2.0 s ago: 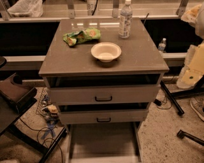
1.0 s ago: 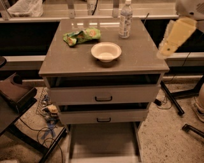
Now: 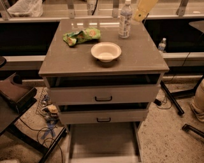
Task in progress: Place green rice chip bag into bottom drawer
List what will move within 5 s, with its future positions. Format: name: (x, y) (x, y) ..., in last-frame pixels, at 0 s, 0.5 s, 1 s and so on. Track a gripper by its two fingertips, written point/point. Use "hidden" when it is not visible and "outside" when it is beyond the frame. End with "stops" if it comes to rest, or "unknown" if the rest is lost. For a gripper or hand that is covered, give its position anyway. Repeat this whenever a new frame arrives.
robot gripper: (135, 23)/(135, 18) (120, 20)/(121, 14) (106, 20)/(106, 15) (98, 24)/(98, 19) (94, 26)/(94, 21) (89, 29)/(89, 24) (81, 35)/(81, 30) (79, 39)/(80, 33) (78, 43)/(81, 33) (77, 42)/(80, 23) (75, 36)/(77, 28)

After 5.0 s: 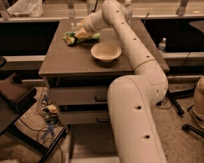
green rice chip bag: (81, 36) (81, 35) (83, 32) (86, 27) (93, 18) (108, 9) (131, 3) (141, 10) (138, 27) (136, 37) (136, 38)
robot gripper: (75, 36)/(77, 28) (75, 34)/(76, 30) (77, 29)/(78, 26) (80, 23)/(81, 20) (87, 12)/(88, 9) (104, 3)/(105, 2) (127, 0)/(129, 0) (137, 2)/(138, 0) (133, 15)/(136, 12) (132, 27)/(135, 23) (133, 27)/(135, 24)

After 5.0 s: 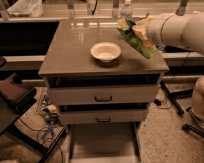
green rice chip bag: (136, 38) (145, 49) (162, 57) (183, 64) (189, 67) (190, 76) (196, 101) (192, 124) (184, 141) (179, 142) (160, 144)
robot gripper: (133, 27)/(135, 24) (141, 39)/(145, 35) (159, 47)/(163, 42) (182, 53)/(186, 49) (188, 56)/(192, 51) (190, 65)/(194, 61) (199, 93)/(201, 89) (195, 116)/(197, 112) (182, 132)/(185, 128) (178, 132)/(180, 129) (160, 138)/(162, 134)

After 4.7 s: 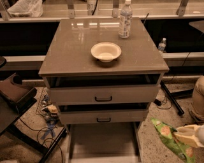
green rice chip bag: (174, 142) (152, 145) (137, 148) (126, 149) (119, 148) (112, 146) (109, 145) (109, 145) (108, 145) (104, 149) (104, 149)
robot gripper: (173, 133)/(176, 130) (153, 140)/(155, 137) (138, 143)/(140, 140) (127, 144)/(129, 141) (120, 143)/(121, 140) (112, 141)/(113, 138) (109, 140)/(111, 137) (109, 140)/(110, 137) (108, 140)/(110, 137) (106, 149)/(113, 132) (109, 152)/(118, 129)

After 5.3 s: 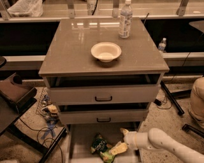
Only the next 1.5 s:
robot gripper: (110, 152)/(121, 129) (122, 151)/(140, 126) (135, 144)/(162, 118) (143, 132)/(179, 107)

